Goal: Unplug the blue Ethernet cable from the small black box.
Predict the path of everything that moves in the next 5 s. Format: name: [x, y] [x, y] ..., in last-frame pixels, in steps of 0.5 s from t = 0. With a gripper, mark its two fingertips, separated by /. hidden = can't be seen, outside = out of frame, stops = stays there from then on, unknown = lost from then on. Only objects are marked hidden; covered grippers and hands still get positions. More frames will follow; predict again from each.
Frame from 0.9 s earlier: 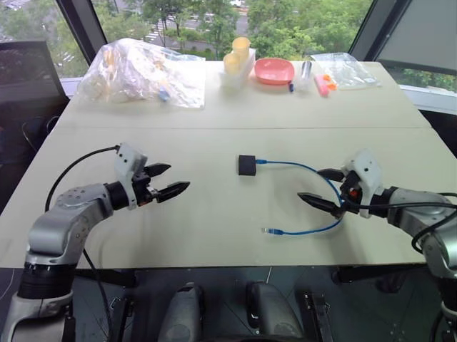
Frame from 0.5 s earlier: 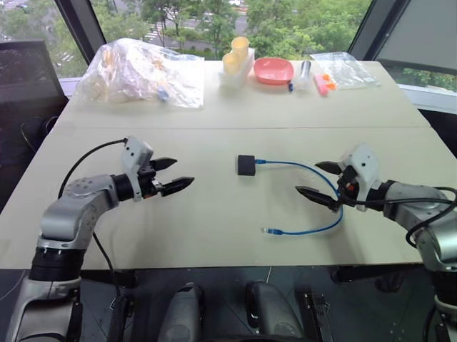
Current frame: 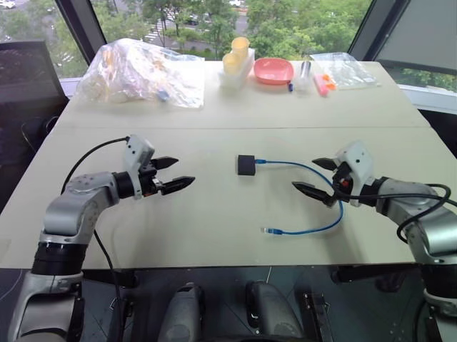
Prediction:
small black box: [246, 165] [244, 165] [241, 164] [240, 164] [234, 156] [227, 111] [221, 98] [217, 96] [218, 99] [212, 106] [211, 108]
blue Ethernet cable: [305, 199] [303, 198] [302, 198] [301, 197] [296, 198] [292, 168] [291, 160] [289, 159] [291, 162] [295, 169] [292, 172]
left gripper: [179, 160]/[196, 178] [174, 164]/[189, 184] [169, 169]/[183, 190] [167, 172]/[180, 194] [168, 169]/[181, 190] [186, 116]/[193, 125] [205, 99]/[212, 107] [216, 98]/[223, 105] [216, 104]/[220, 109] [211, 111]/[215, 118] [209, 113]/[214, 121]
right gripper: [311, 160]/[291, 182] [293, 156]/[277, 177] [276, 152]/[262, 171] [265, 150]/[252, 168] [254, 154]/[250, 161] [248, 105]/[247, 111] [244, 90]/[243, 96] [240, 88]/[240, 95] [242, 92]/[239, 99] [239, 94]/[228, 104] [237, 96]/[224, 104]

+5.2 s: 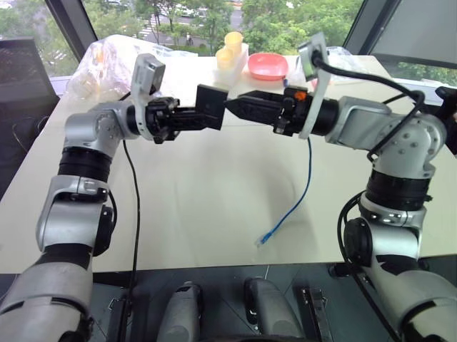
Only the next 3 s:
small black box: [211, 107] [213, 108] [214, 105] [213, 106] [210, 110] [224, 139] [220, 148]
blue Ethernet cable: [288, 172] [286, 173] [283, 172] [287, 175] [301, 187] [306, 204] [308, 204]
left gripper: [210, 112]/[214, 120] [211, 113]/[216, 121] [212, 110]/[217, 118] [212, 111]/[217, 118] [212, 115]/[217, 121] [226, 141]/[230, 148] [219, 145]/[232, 153]
right gripper: [236, 96]/[224, 103] [231, 101]/[226, 106] [233, 99]/[229, 103] [239, 105]/[236, 109] [267, 128]/[260, 132] [285, 141]/[263, 151] [283, 138]/[261, 147]

